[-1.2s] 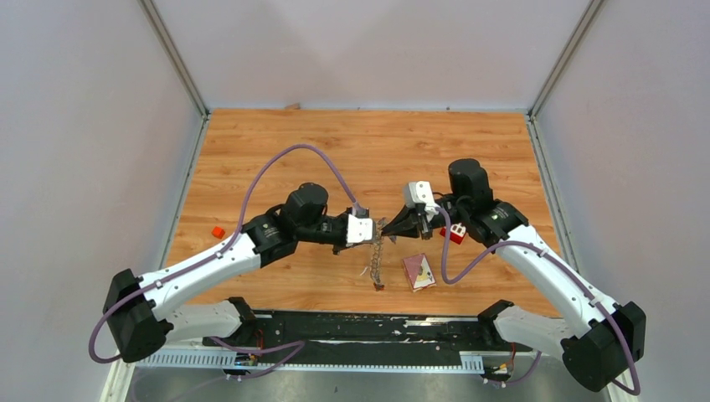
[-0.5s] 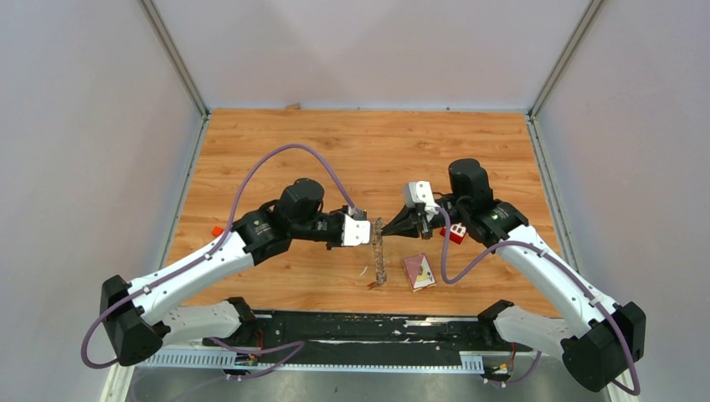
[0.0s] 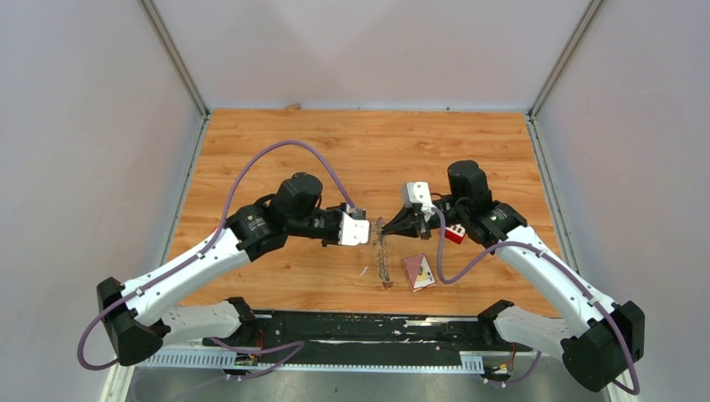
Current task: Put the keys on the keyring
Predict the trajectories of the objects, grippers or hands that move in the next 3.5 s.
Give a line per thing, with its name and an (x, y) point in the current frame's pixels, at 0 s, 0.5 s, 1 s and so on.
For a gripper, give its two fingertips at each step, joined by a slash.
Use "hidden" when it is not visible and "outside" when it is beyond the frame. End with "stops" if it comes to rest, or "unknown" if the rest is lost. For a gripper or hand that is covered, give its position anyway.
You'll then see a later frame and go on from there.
large metal keyring with tagged keys: (382, 252) (374, 241) (352, 245) (335, 249) stops
robot's left gripper: (366, 232)/(366, 232) (362, 219)/(362, 219) (329, 228)/(329, 228) (295, 248)/(295, 248) (283, 251)/(282, 258) (268, 213)/(276, 241) (248, 170)/(277, 185) (236, 166)/(270, 175)
robot's right gripper: (381, 230)/(381, 229) (380, 217)/(380, 213) (380, 217)/(381, 206) (383, 213)/(385, 201) (384, 212)/(386, 200) (396, 212)/(406, 186) (422, 190)/(452, 166) (432, 192)/(465, 171)

